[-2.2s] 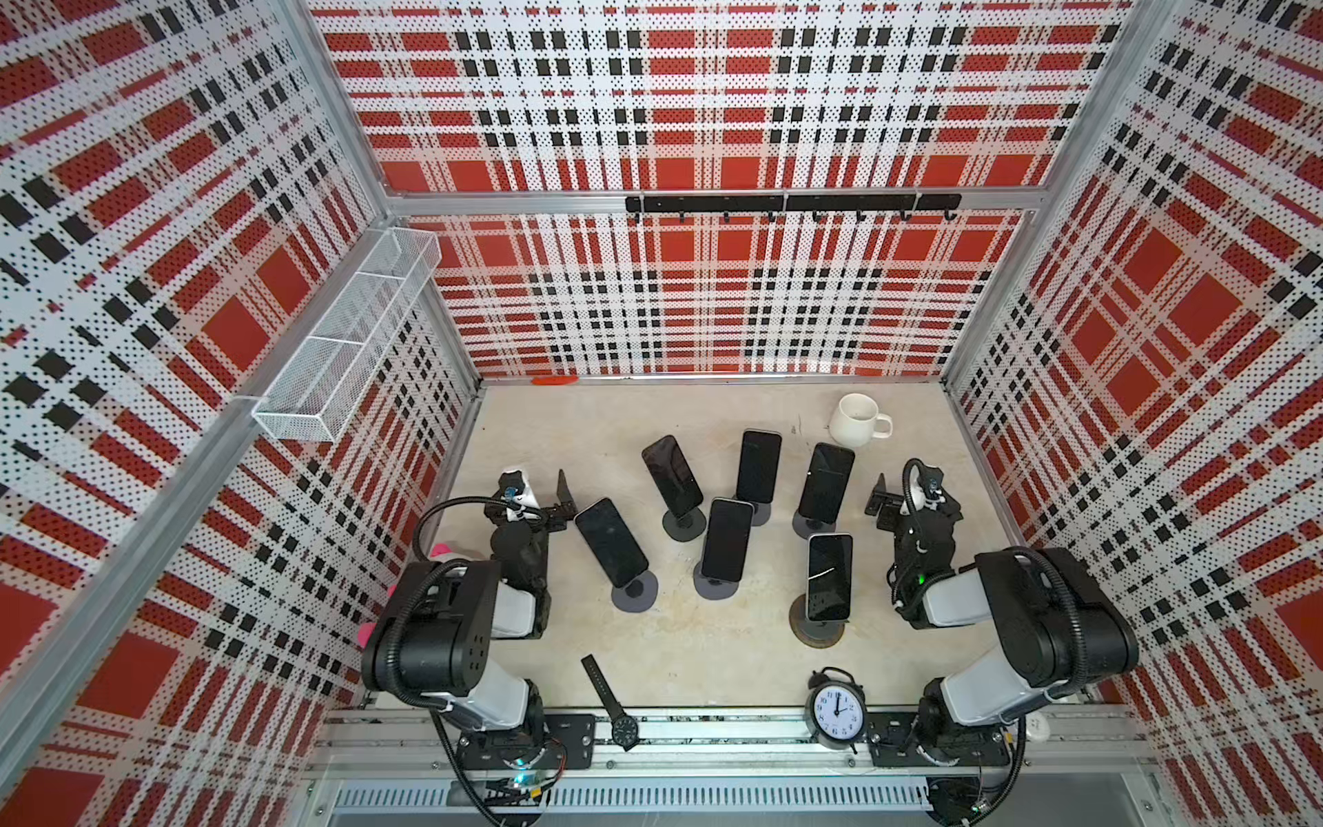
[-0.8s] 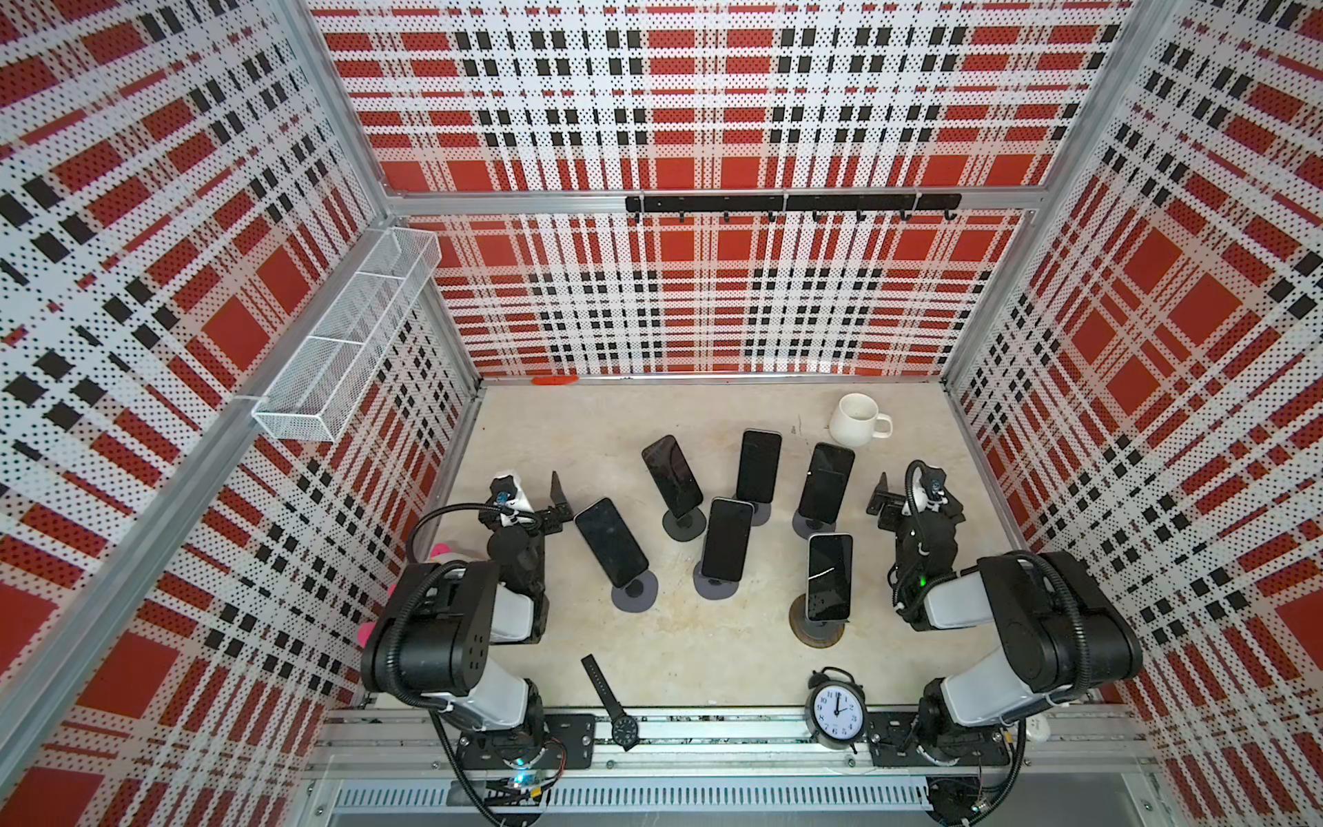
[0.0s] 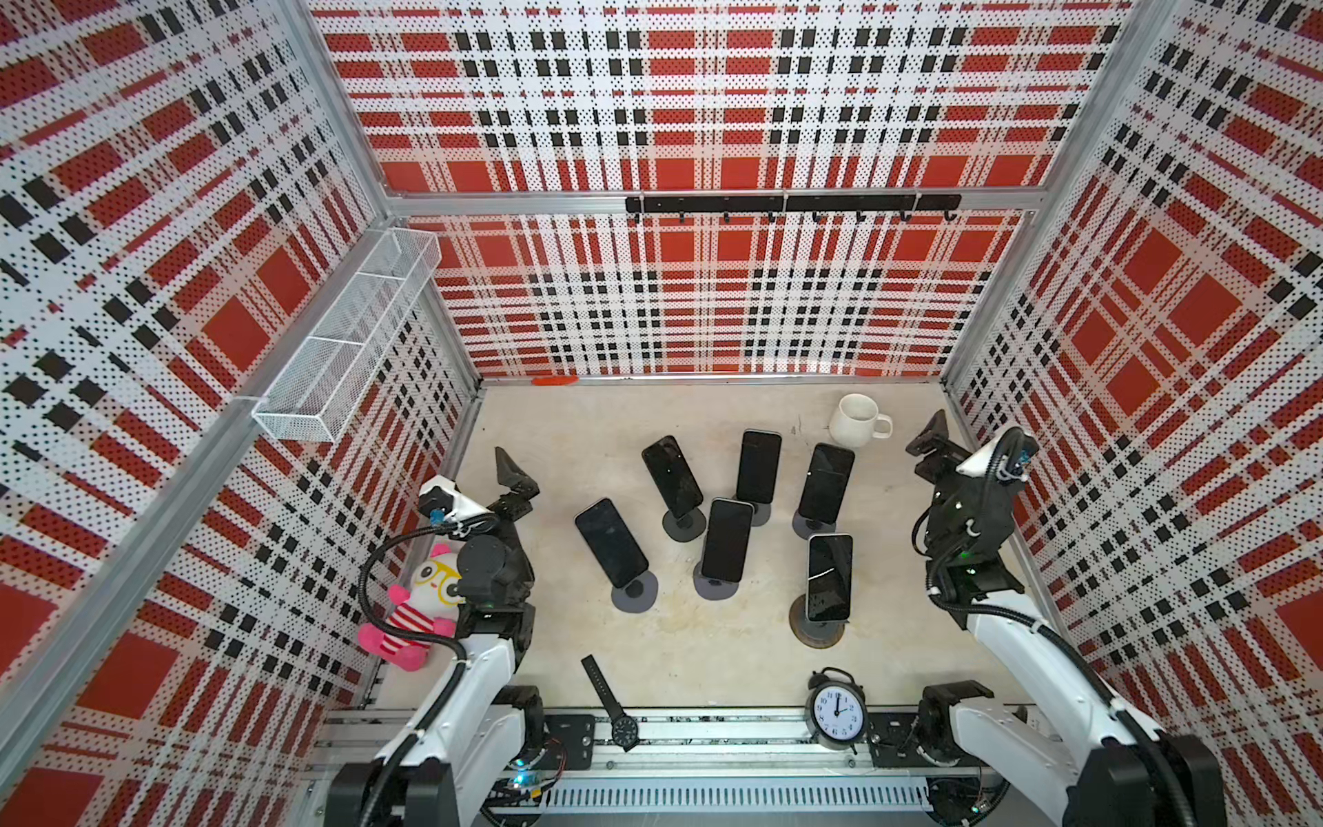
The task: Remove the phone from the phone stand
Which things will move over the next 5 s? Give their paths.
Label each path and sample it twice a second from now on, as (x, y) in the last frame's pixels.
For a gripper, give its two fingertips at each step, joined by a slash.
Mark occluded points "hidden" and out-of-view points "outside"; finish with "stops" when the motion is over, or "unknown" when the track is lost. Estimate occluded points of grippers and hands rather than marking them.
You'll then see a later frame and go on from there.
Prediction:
robot's left gripper: (453, 480)/(502, 449) (469, 446)/(509, 423) (583, 429)/(635, 410) (502, 435)/(543, 399) (517, 427)/(564, 393) stops
robot's right gripper: (940, 413)/(993, 445) (915, 433)/(955, 467) (841, 511)/(892, 523) (813, 543)/(867, 544) (805, 544)/(863, 545) (804, 544)/(853, 547) (805, 543)/(851, 547) (801, 530)/(852, 537) (806, 539)/(853, 545) (804, 546)/(855, 552) (796, 565)/(850, 569)

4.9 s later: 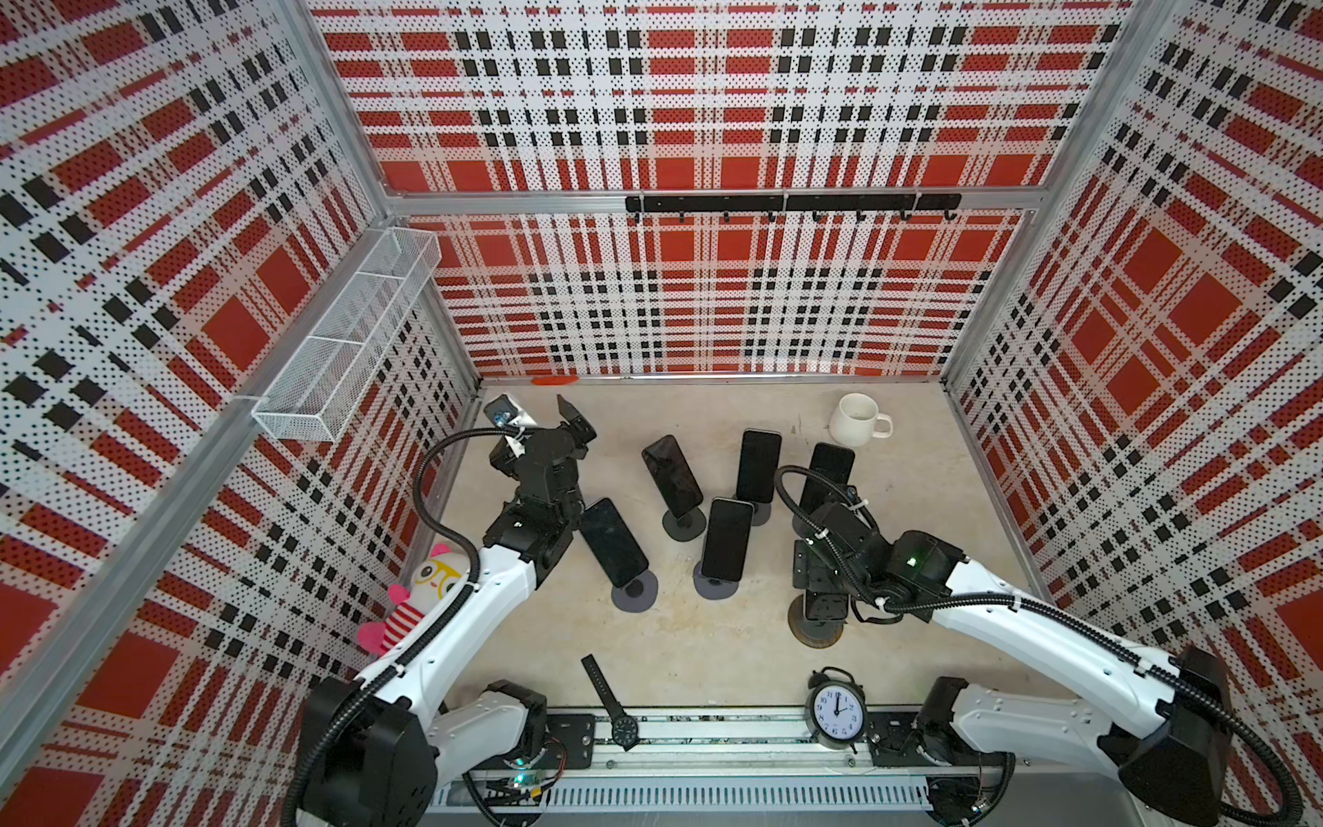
black smartphone: (829, 577) (829, 577) (829, 577) (829, 577) (829, 577) (831, 576) (851, 569) (903, 554) (895, 562) (879, 577) (877, 583)
robot's right gripper: (797, 559)/(850, 564) (807, 579)/(858, 584) (803, 575)/(853, 581) (806, 574)/(851, 579) (806, 575)/(851, 579) (810, 574)/(854, 580) (825, 554)/(872, 563) (890, 538)/(937, 555) (881, 551)/(922, 567) (859, 573)/(899, 587) (859, 577)/(899, 589)

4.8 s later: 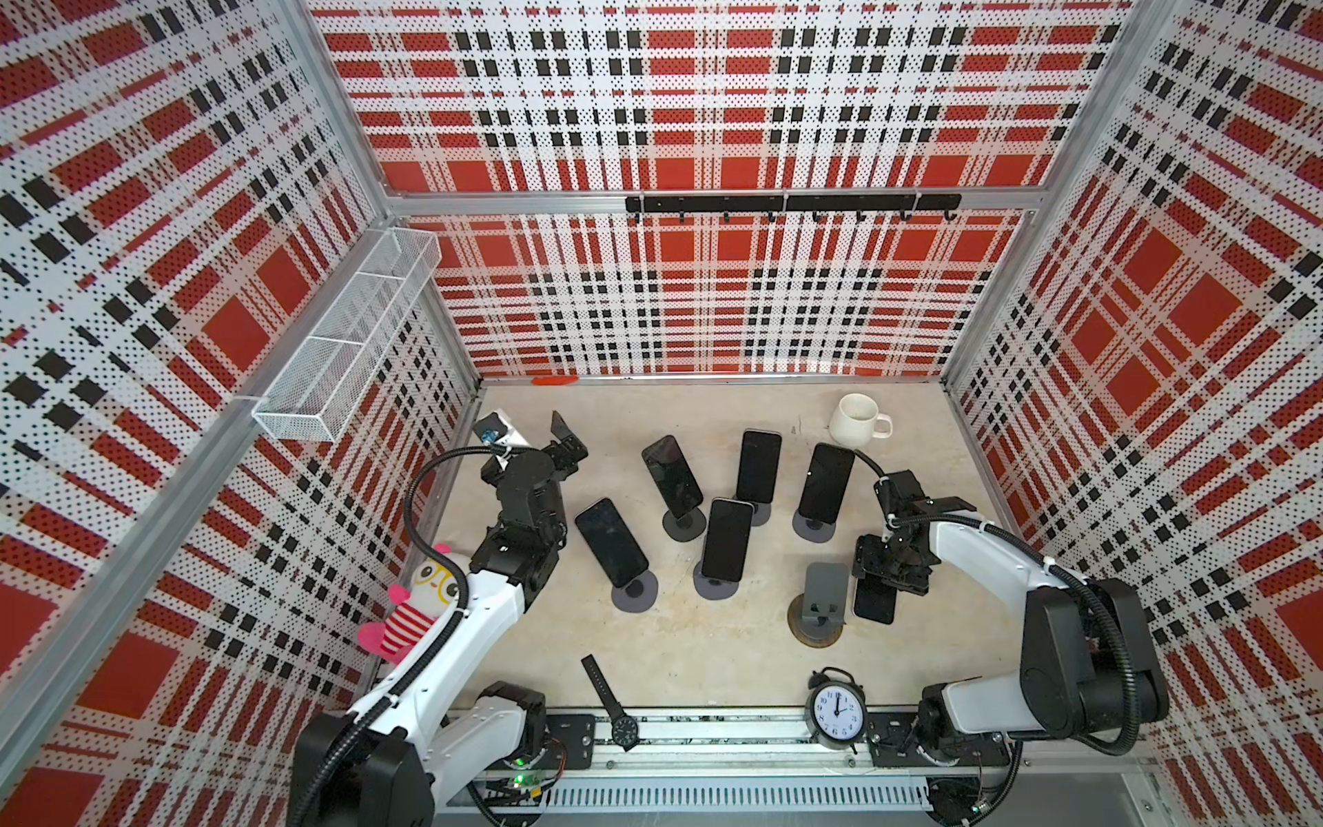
robot's right gripper: (858, 573)/(899, 585) (859, 580)/(900, 590) (860, 580)/(905, 591) (865, 568)/(912, 581) (873, 543)/(925, 566) (821, 567)/(877, 577) (801, 587)/(855, 599) (785, 591)/(838, 595) (783, 586)/(826, 581) (789, 580)/(823, 573) (790, 589)/(810, 585)

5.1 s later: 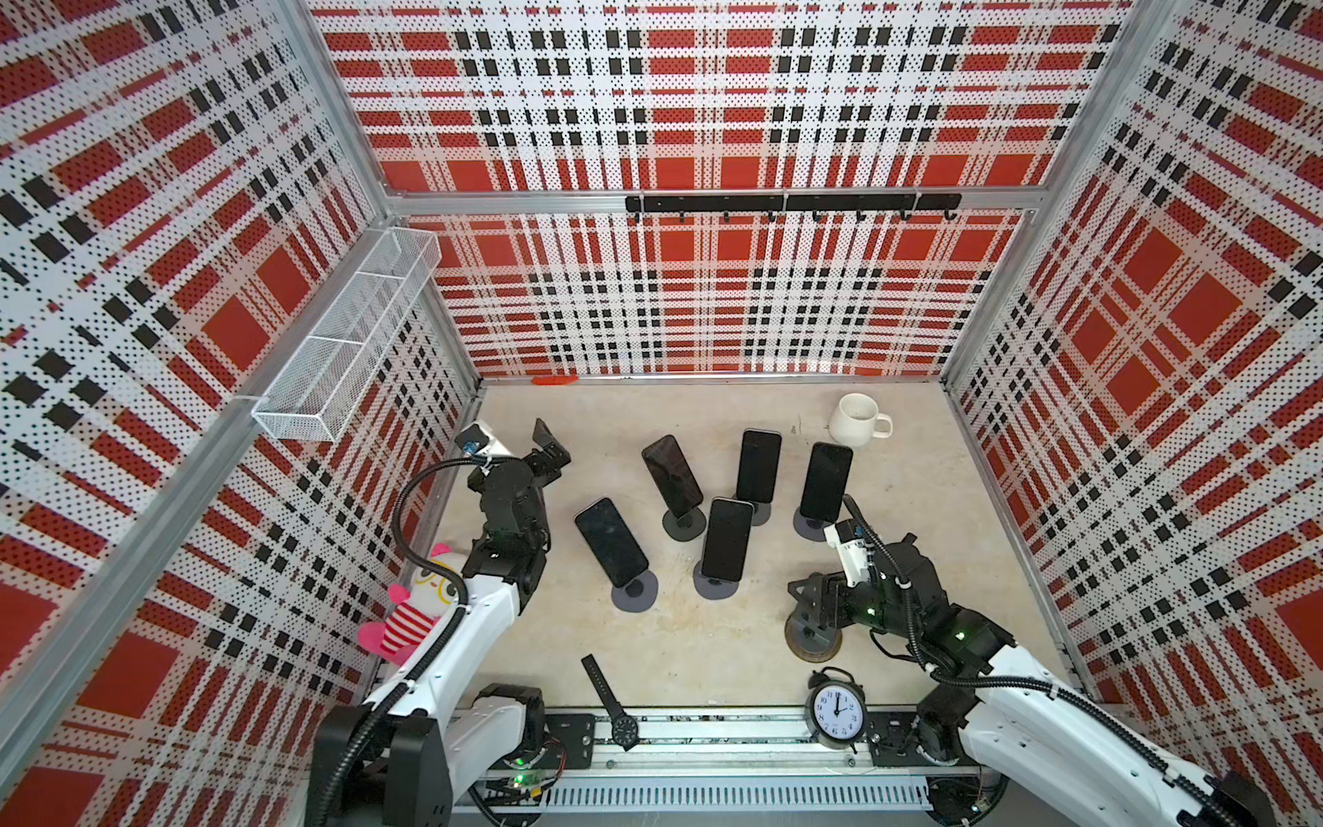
grey phone stand with round brown base: (814, 618) (818, 614) (832, 599) (874, 568) (904, 515) (923, 456) (931, 419) stops
robot's right gripper: (789, 588)/(808, 584) (793, 588)/(796, 588) (802, 569)/(804, 569) (882, 530)/(884, 530) (931, 478)/(932, 480) (942, 409)/(944, 410) (952, 389)/(954, 390) (950, 379)/(951, 380) (951, 380)/(952, 381) (949, 388)/(950, 390) (945, 381)/(956, 395)

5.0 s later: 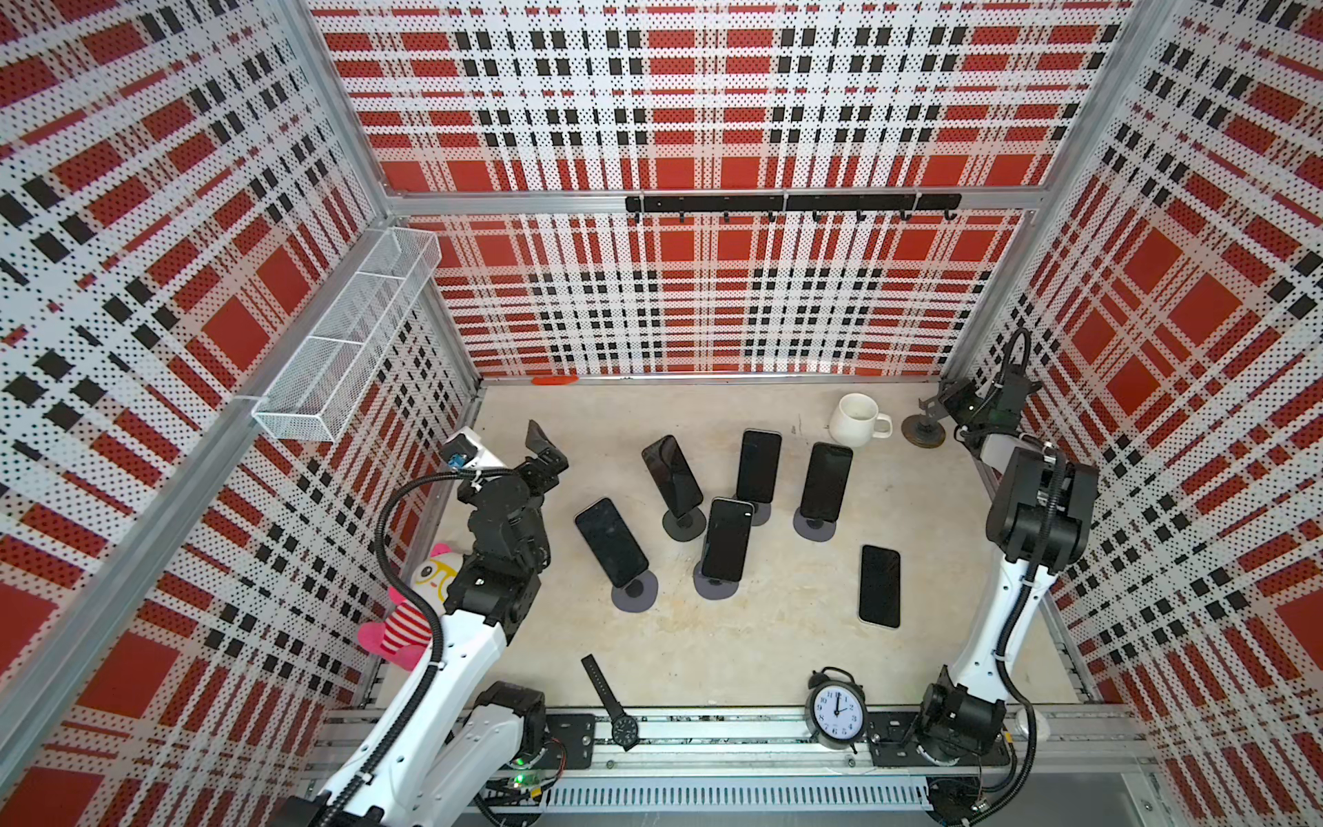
robot's left gripper: (486, 457)/(535, 424) (492, 457)/(541, 426) (489, 465)/(537, 432) (482, 475)/(525, 436) (523, 457)/(569, 424) (558, 447)/(609, 422) (561, 439)/(615, 416) (561, 427)/(617, 407) (549, 427)/(603, 410) (560, 441)/(612, 425) (637, 461)/(692, 458)
robot's right gripper: (945, 381)/(956, 395) (939, 377)/(960, 403) (961, 375)/(985, 408) (990, 376)/(1019, 412) (965, 396)/(1001, 428) (883, 401)/(927, 417) (800, 413)/(844, 409) (775, 429)/(819, 419) (743, 440)/(782, 425) (742, 470)/(777, 454) (798, 456)/(845, 448)

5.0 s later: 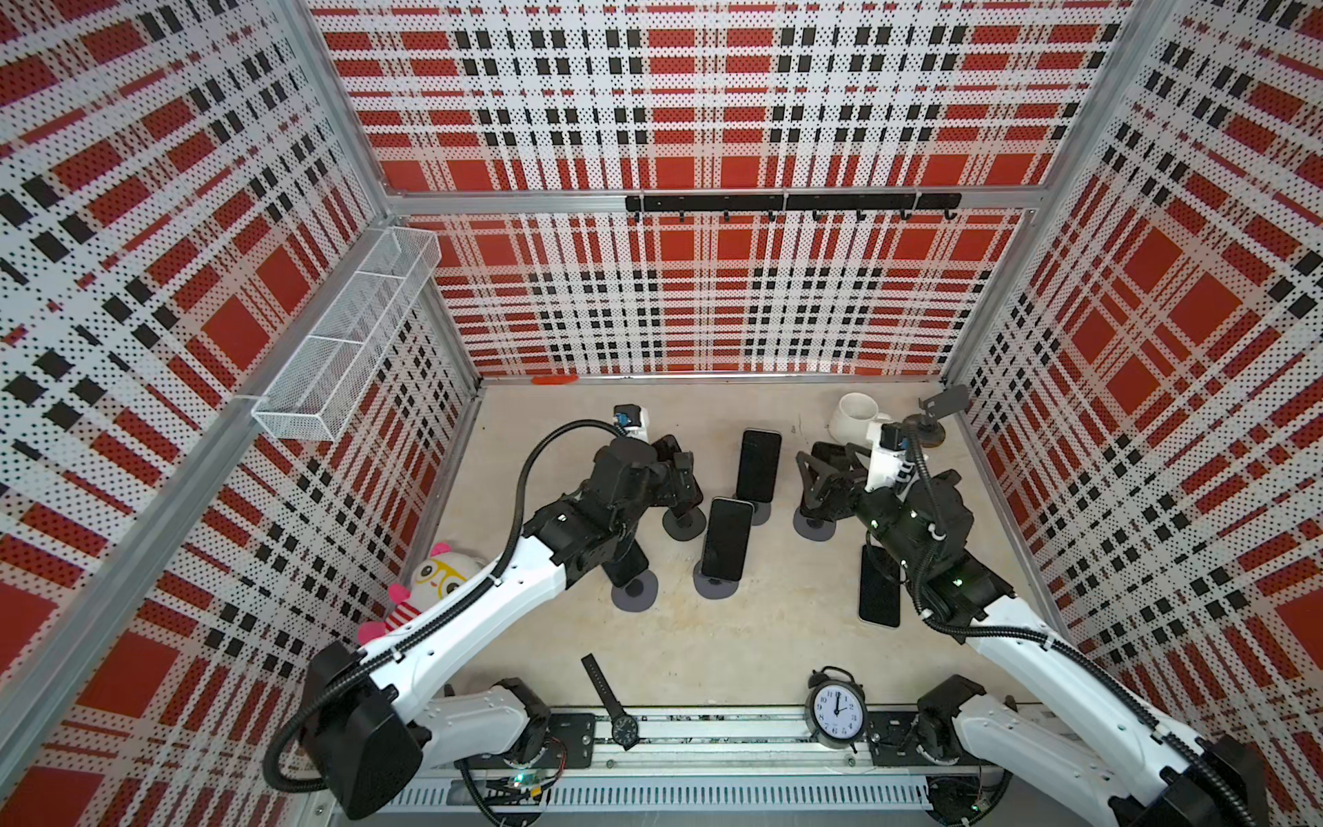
robot's left gripper: (637, 461)/(692, 458) (663, 462)/(719, 460) (703, 486)/(760, 492) (706, 496)/(763, 503) (704, 506)/(759, 511) (703, 506)/(758, 511) (702, 506)/(757, 510) (705, 506)/(759, 512) (714, 508)/(769, 517) (714, 510)/(759, 517) (712, 509)/(753, 515)
robot's right gripper: (798, 456)/(845, 448) (816, 441)/(864, 439) (842, 441)/(895, 449) (919, 467)/(940, 485) (913, 471)/(931, 483) (900, 475)/(949, 497) (892, 494)/(950, 511) stops

